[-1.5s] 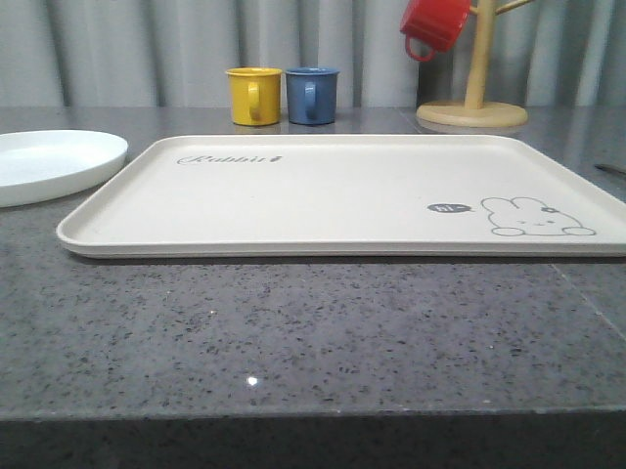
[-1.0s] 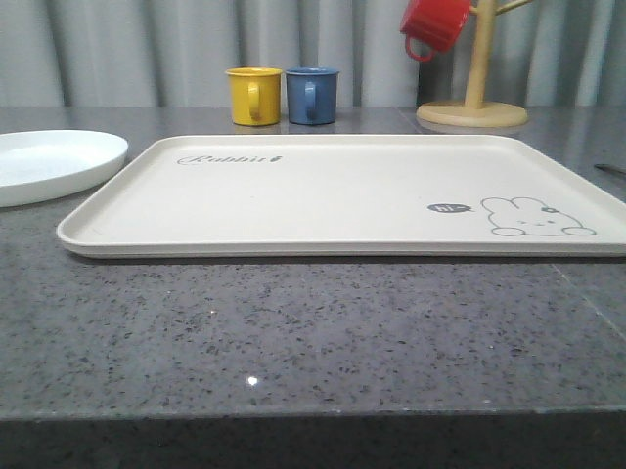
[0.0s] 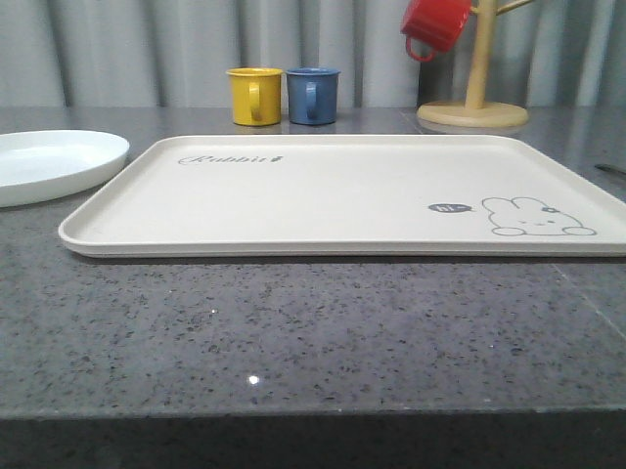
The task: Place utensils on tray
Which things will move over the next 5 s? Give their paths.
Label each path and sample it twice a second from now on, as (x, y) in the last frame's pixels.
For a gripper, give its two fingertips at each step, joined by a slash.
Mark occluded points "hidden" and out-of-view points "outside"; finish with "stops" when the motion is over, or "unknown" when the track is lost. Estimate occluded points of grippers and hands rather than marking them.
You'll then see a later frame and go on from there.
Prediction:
white round plate: (29, 167) (29, 167) (29, 167) (29, 167) (29, 167) (29, 167) (29, 167) (29, 167) (29, 142) (130, 107) (233, 177)
robot's left gripper: outside outside outside outside outside outside outside outside outside (57, 51)/(58, 50) (159, 144)/(161, 143)

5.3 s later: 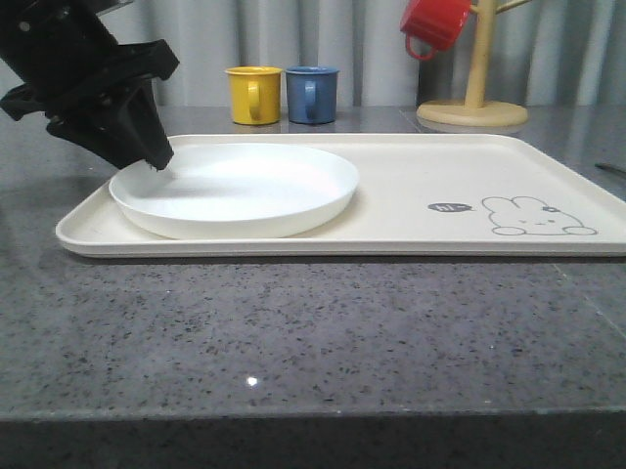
metal fork: (616, 171) (616, 171) (616, 171) (616, 171) (616, 171) (616, 171) (616, 171) (614, 172) (595, 112) (418, 151) (422, 190)
robot's left gripper: (153, 157)/(174, 153) (106, 3)/outside outside outside outside stops
robot's right gripper: outside outside outside outside outside outside outside outside (624, 122)/outside (413, 132)/(422, 133) (421, 177)/(431, 178)

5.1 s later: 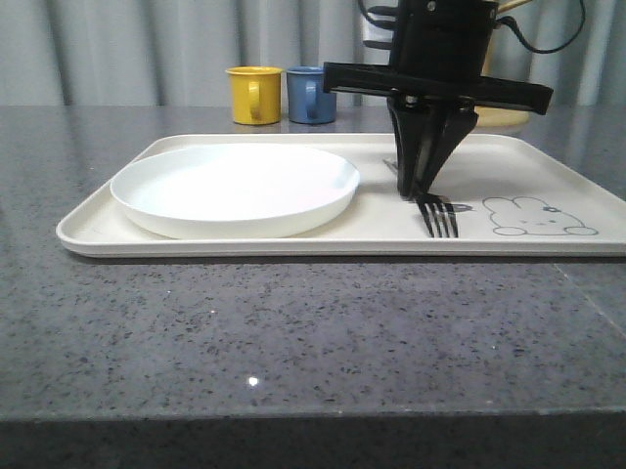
pair of metal chopsticks: hidden hidden hidden hidden hidden hidden hidden hidden (504, 147) (494, 179) (489, 197)
robot's right gripper: (418, 180)/(431, 181) (405, 155)/(441, 158) outside outside outside outside outside outside (509, 167)/(526, 172) (490, 171)/(531, 182) outside

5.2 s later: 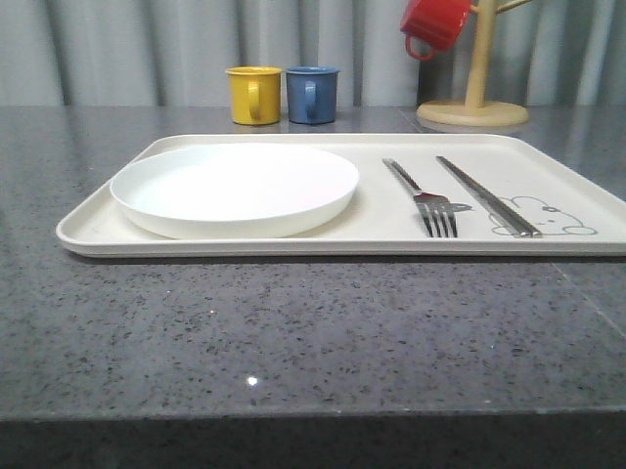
metal spoon: hidden hidden hidden hidden hidden (571, 141) (549, 187) (549, 193) stops
robot's right gripper: outside outside outside outside outside (564, 137)/(571, 139) (544, 173)/(561, 178) (541, 146)/(566, 152) outside outside outside

